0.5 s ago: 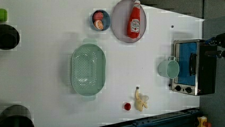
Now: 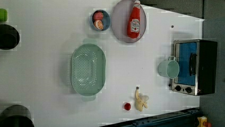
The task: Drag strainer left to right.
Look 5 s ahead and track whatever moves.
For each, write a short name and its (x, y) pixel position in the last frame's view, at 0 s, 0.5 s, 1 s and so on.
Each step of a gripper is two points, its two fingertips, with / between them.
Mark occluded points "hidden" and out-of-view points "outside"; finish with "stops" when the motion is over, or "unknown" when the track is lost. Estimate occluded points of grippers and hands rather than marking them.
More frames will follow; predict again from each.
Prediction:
green strainer: (88, 70) (88, 70) (88, 70) (88, 70) (91, 71) (98, 71) (104, 70) (123, 70) (138, 69) (144, 68) (150, 67)
robot gripper: outside outside outside (93, 70)/(99, 88) (89, 63)/(92, 79) (99, 64)/(101, 79) (108, 61)/(110, 78) (125, 62)/(125, 78) (138, 63)/(139, 77) (146, 61)/(147, 75) (153, 60)/(155, 74)

